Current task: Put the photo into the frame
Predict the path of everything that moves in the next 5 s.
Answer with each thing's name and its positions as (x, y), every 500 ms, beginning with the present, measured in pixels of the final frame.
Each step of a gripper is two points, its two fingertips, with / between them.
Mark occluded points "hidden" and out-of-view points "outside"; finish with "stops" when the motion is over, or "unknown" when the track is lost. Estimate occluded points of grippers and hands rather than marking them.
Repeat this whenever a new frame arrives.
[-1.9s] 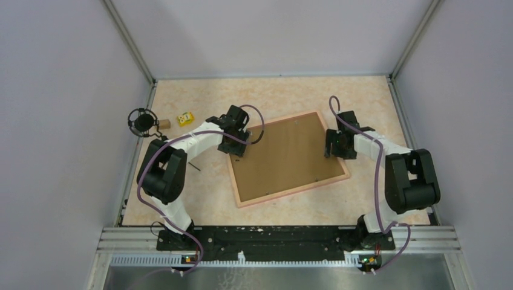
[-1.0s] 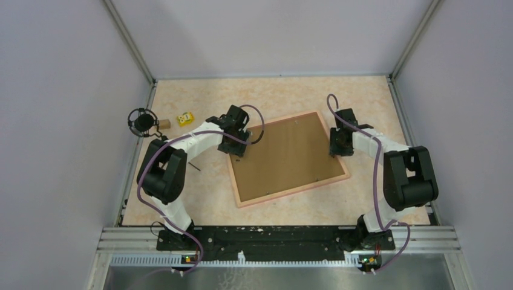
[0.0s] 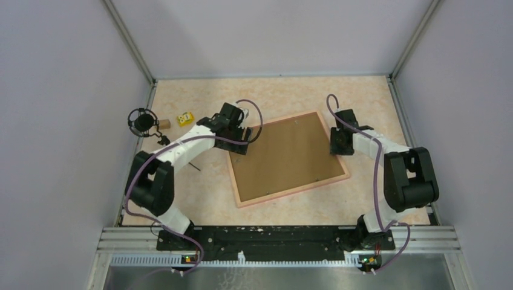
pink picture frame: (283, 156) (282, 156) (280, 149) (277, 143) (274, 139) (273, 138) stops
robot's left gripper: (228, 148)/(245, 153) (262, 202)/(278, 207) (272, 199)/(290, 202) (250, 172)/(267, 168) (236, 166)/(254, 162) (237, 170)/(251, 163) (245, 162)/(249, 159) (234, 156)/(237, 155) stops
robot's right gripper: (333, 153)/(340, 154) (326, 150)/(339, 152) (329, 145)/(332, 145) (321, 162)/(323, 162) (287, 171)/(304, 172) (302, 103)/(324, 106) (319, 127)/(340, 129) (314, 137)/(334, 139) (303, 142)/(322, 142) (306, 141)/(321, 141) (307, 142)/(317, 142)

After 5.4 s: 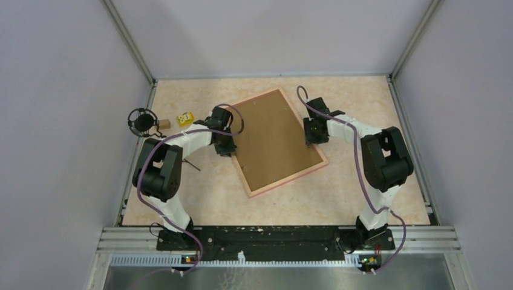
robot's right gripper: (309, 144)/(317, 143) (310, 144)/(319, 143) (314, 144)/(317, 144) (301, 155)/(315, 152) (297, 164)/(309, 158) (305, 159)/(318, 154) (307, 162)/(318, 157) (309, 160)/(311, 159) (302, 151)/(319, 146) (297, 131)/(314, 129) (292, 122)/(305, 120)

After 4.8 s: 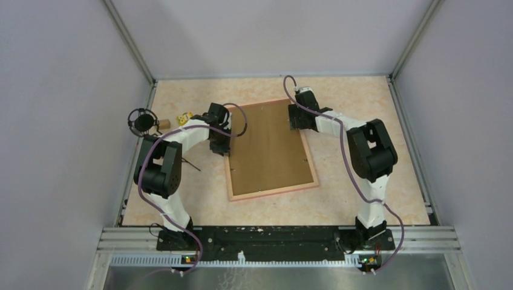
pink picture frame: (266, 147) (266, 147) (266, 147) (268, 149) (269, 150) (269, 150) (269, 151) (269, 151) (269, 155) stops
robot's left gripper: (226, 156)/(229, 156) (227, 156)/(229, 156) (227, 156)/(229, 156) (227, 156)/(230, 156) (229, 156)/(232, 156) (229, 156)/(232, 156) (230, 156)/(232, 156) (230, 156)/(232, 157) (229, 158)/(232, 158) (233, 148)/(237, 148) (226, 162)/(245, 162)
robot's right gripper: (294, 125)/(307, 123) (290, 119)/(302, 118) (295, 116)/(299, 116) (293, 117)/(304, 118) (291, 119)/(303, 119) (295, 121)/(304, 120) (295, 123)/(304, 121) (301, 121)/(304, 121) (304, 126)/(306, 127) (316, 149)/(321, 151) (307, 123)/(327, 124)

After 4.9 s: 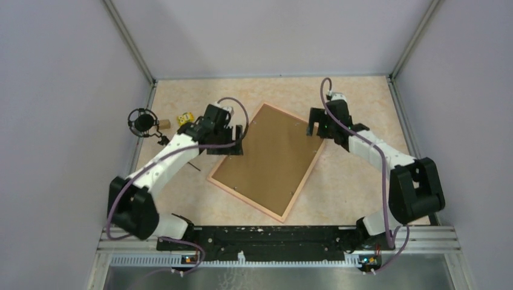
pink picture frame: (272, 158) (272, 158) (272, 150) stops
robot's left gripper: (224, 153)/(242, 153) (236, 206)/(252, 199) (226, 182)/(241, 178) (225, 166)/(228, 166) (227, 162)/(229, 162) stops
robot's right gripper: (308, 129)/(329, 131) (301, 122)/(319, 121) (310, 131)/(322, 131) (313, 135)/(331, 138) (317, 132)/(330, 136) (320, 132)/(329, 135) (315, 133)/(326, 135) (315, 135)/(324, 136) (317, 136)/(325, 136) stops

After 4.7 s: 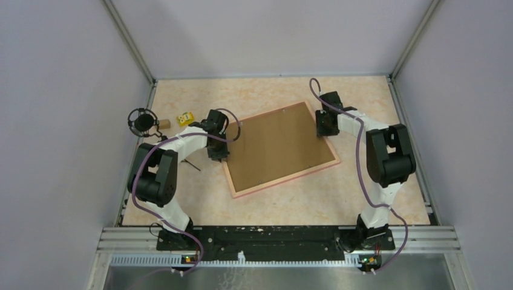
robot's left gripper: (224, 161)/(226, 160) (224, 161)/(226, 160) (224, 161)/(226, 160) (224, 159)/(232, 158) (235, 144)/(251, 148) (267, 171)/(279, 182) (267, 178)/(282, 191) (268, 181)/(283, 197) (271, 182)/(283, 201) (272, 178)/(280, 195) (272, 181)/(273, 185)
robot's right gripper: (319, 136)/(325, 136) (320, 136)/(325, 135) (322, 136)/(326, 136) (320, 139)/(340, 138) (318, 160)/(340, 166) (319, 168)/(332, 183) (316, 170)/(323, 182) (315, 174)/(316, 174) (316, 174)/(317, 174) (322, 175)/(323, 176) (322, 169)/(324, 173)

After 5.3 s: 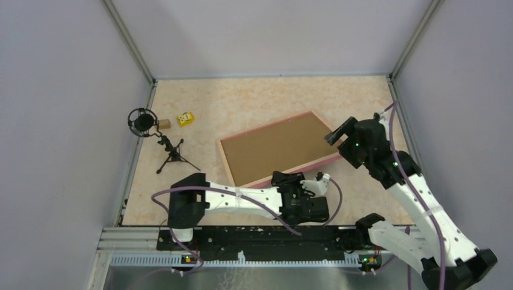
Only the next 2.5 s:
pink picture frame: (282, 148) (289, 131) (279, 116) (304, 136) (321, 151) (326, 156)
robot's left gripper: (276, 173)/(278, 177) (297, 128)/(302, 132) (266, 98)/(270, 99) (265, 128)/(268, 126) (289, 145)/(291, 143) (256, 128)/(274, 127)
robot's right gripper: (327, 137)/(343, 151) (380, 119)/(400, 130) (375, 125)/(396, 136) (369, 125)/(391, 136) (367, 126)/(389, 137) (375, 127)/(398, 134)

